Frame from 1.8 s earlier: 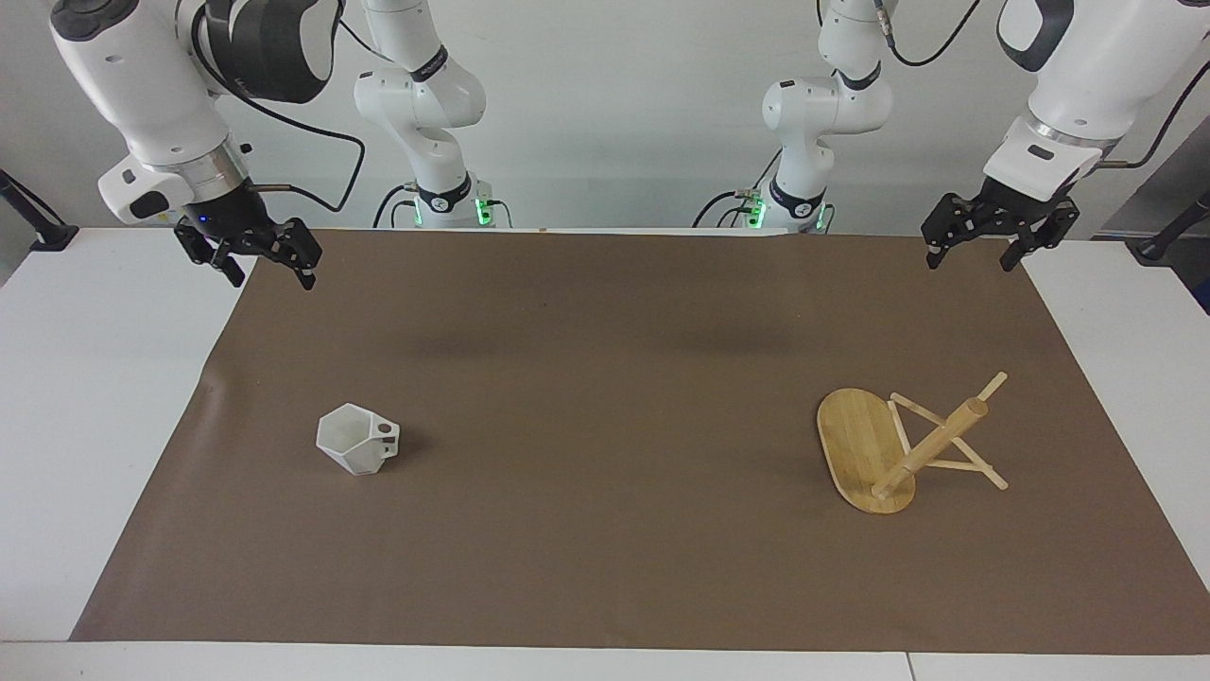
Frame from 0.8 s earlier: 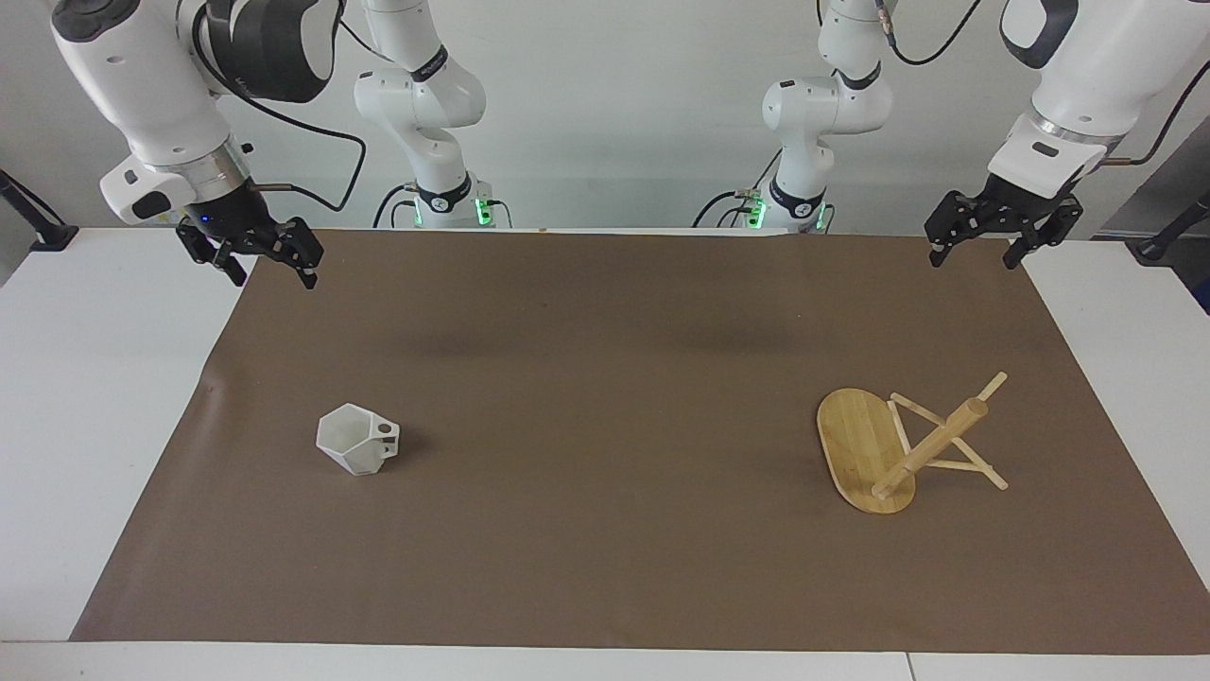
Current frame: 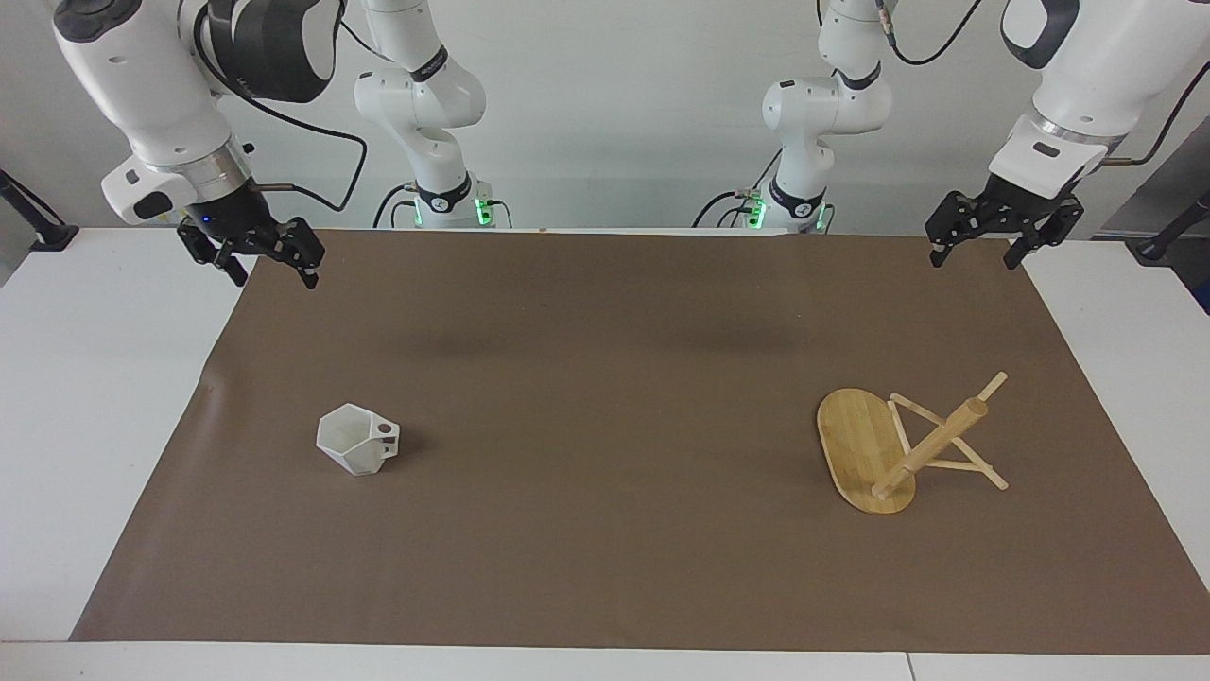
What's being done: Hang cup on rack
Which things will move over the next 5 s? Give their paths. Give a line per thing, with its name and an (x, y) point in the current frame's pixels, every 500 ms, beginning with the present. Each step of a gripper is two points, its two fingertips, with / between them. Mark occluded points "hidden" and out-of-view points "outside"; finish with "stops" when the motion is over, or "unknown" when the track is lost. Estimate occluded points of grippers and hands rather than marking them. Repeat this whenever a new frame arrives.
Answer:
white faceted cup: (357, 439) (357, 439) (357, 439) (357, 439) (357, 439) (357, 439) (357, 439) (357, 439) (357, 440) (359, 434) (403, 392)
robot's right gripper: (244, 282)/(310, 284) (243, 283)/(309, 285) (234, 296)/(301, 298) (241, 362)/(307, 365) (264, 425)/(327, 427) (283, 438)/(343, 439) (288, 441)/(346, 441) (303, 442)/(341, 442) (318, 444)/(329, 444) (325, 439)/(328, 439) (359, 395)/(362, 394)

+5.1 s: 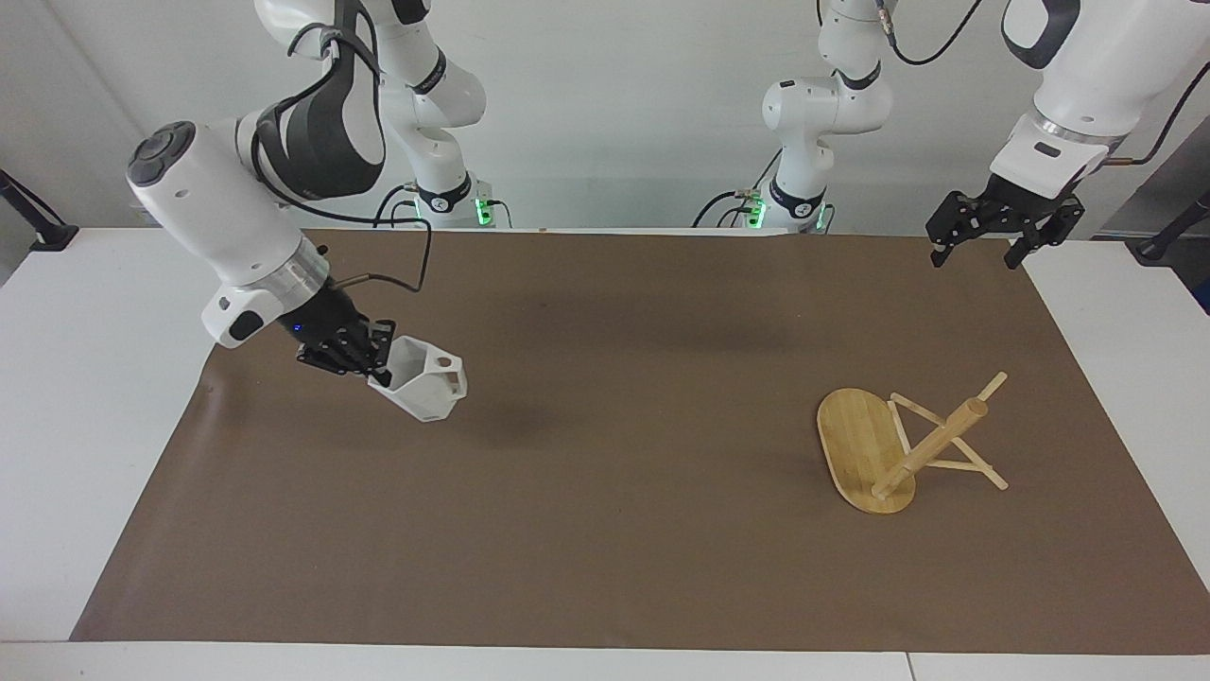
white faceted cup: (418, 378) (622, 270) (708, 243) (743, 262) (749, 268) stops
robot's left gripper: (941, 261)/(1010, 261) (941, 261)/(1010, 261) (931, 257)/(1000, 259) (902, 243)/(971, 248) (880, 249)/(946, 269) (855, 248)/(912, 286) (816, 250)/(862, 295) (795, 257)/(835, 306) (768, 273)/(800, 322) (749, 282)/(777, 334) (742, 274)/(769, 327)
robot's right gripper: (392, 379)/(394, 379) (585, 288)/(587, 286) (673, 267)/(675, 265) (708, 288)/(710, 286) stops

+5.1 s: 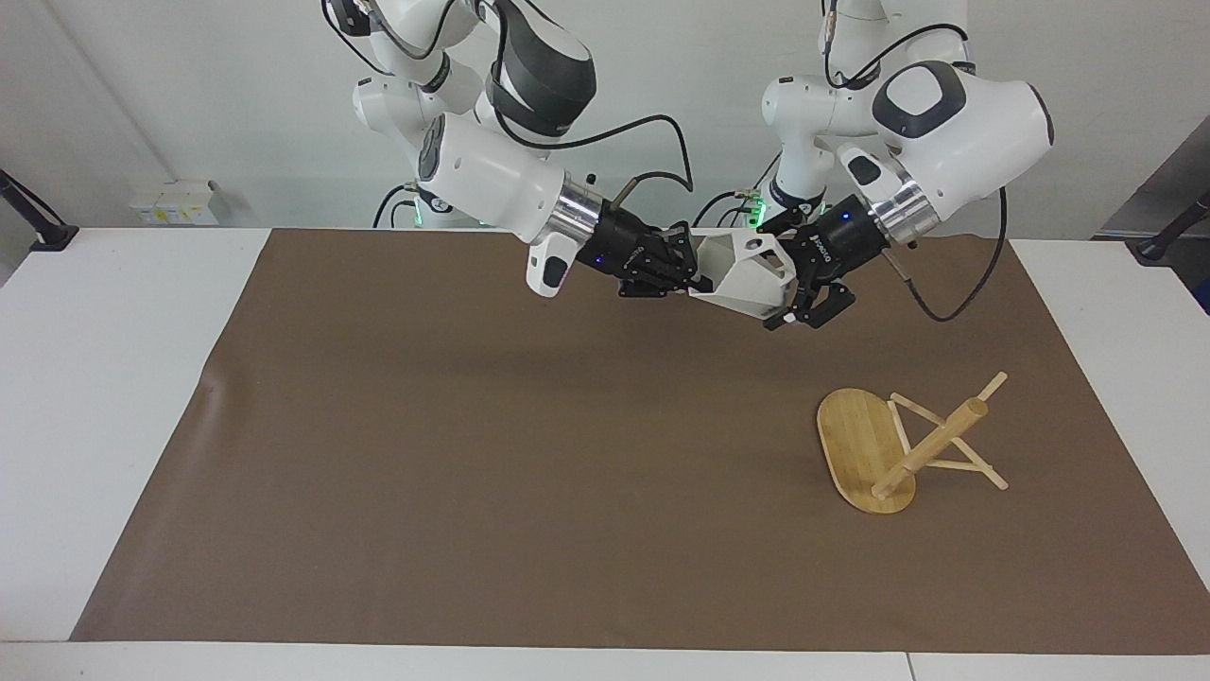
white faceted cup: (743, 272) (743, 272) (741, 272) (743, 272) (751, 279) (769, 301) (795, 328) (818, 346) (822, 354) (829, 381) (833, 398)
robot's left gripper: (742, 273)/(769, 326) (746, 267)/(773, 320) (743, 273)/(763, 315) (743, 272)/(764, 315) (748, 274)/(771, 317) (770, 290)/(798, 332) (794, 307)/(831, 344) (814, 322)/(858, 352) (813, 327)/(861, 353) (816, 360)/(866, 381) (816, 380)/(866, 396)
robot's right gripper: (707, 291)/(709, 290) (707, 291)/(709, 290) (705, 293)/(708, 291) (702, 295)/(712, 288) (673, 305)/(719, 271) (573, 342)/(633, 311) (456, 348)/(522, 325) (286, 330)/(359, 320) (252, 303)/(323, 305) (271, 272)/(338, 279) (301, 259)/(370, 263)

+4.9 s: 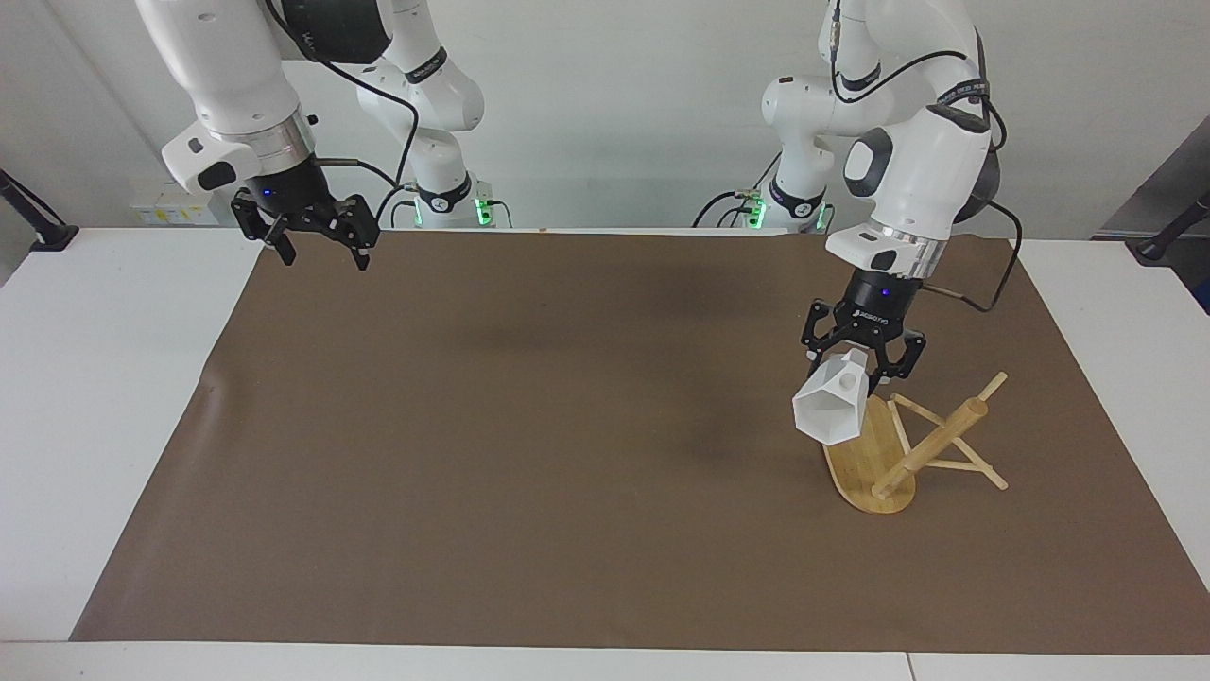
white faceted cup: (832, 397) (840, 401) (849, 410) (863, 413) (878, 419) (898, 429) (903, 431) (901, 430) (903, 446) stops
robot's left gripper: (816, 378)/(866, 395) (816, 383)/(865, 396) (819, 394)/(867, 404) (830, 397)/(876, 405) (842, 402)/(883, 408) (858, 413)/(896, 416) (862, 416)/(895, 414) (860, 415)/(890, 412) (854, 410)/(894, 406) (861, 395)/(909, 393) (880, 349)/(938, 347)
robot's right gripper: (295, 260)/(363, 264) (319, 258)/(388, 259) (313, 260)/(382, 262) (265, 270)/(334, 273) (245, 272)/(314, 275) stops

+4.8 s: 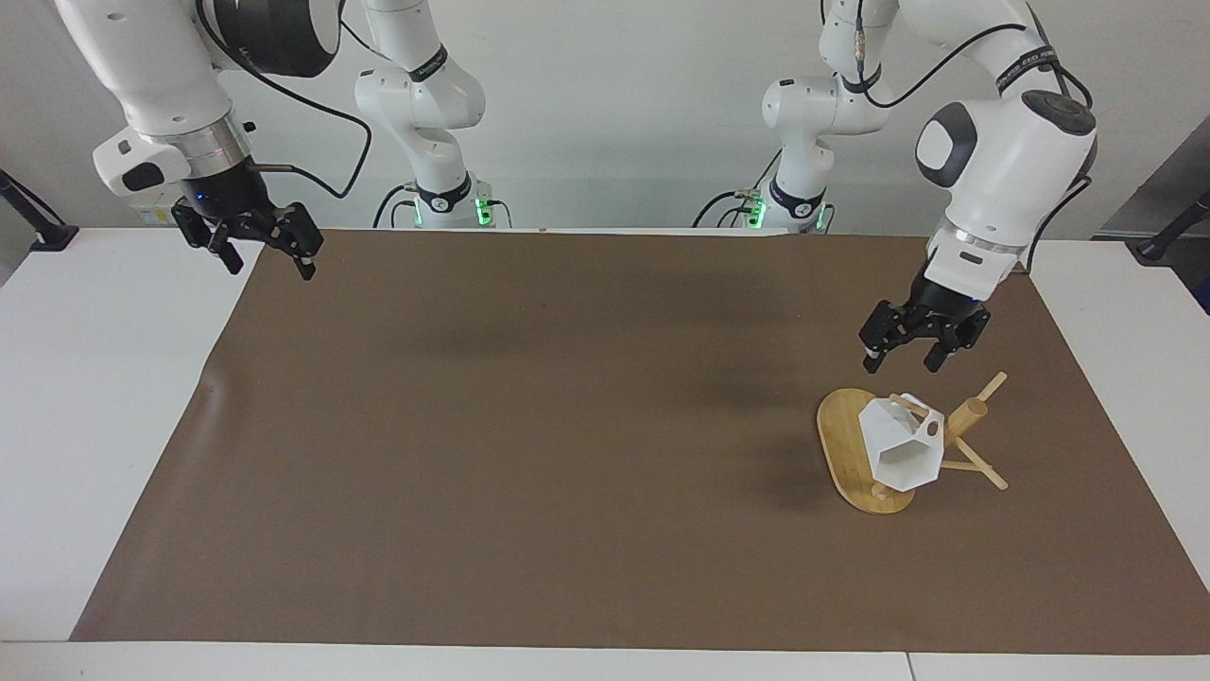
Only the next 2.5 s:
robot's left gripper: (874, 369)/(930, 367) (892, 313)/(956, 314) (916, 276)/(985, 277) (933, 269)/(1004, 271) stops

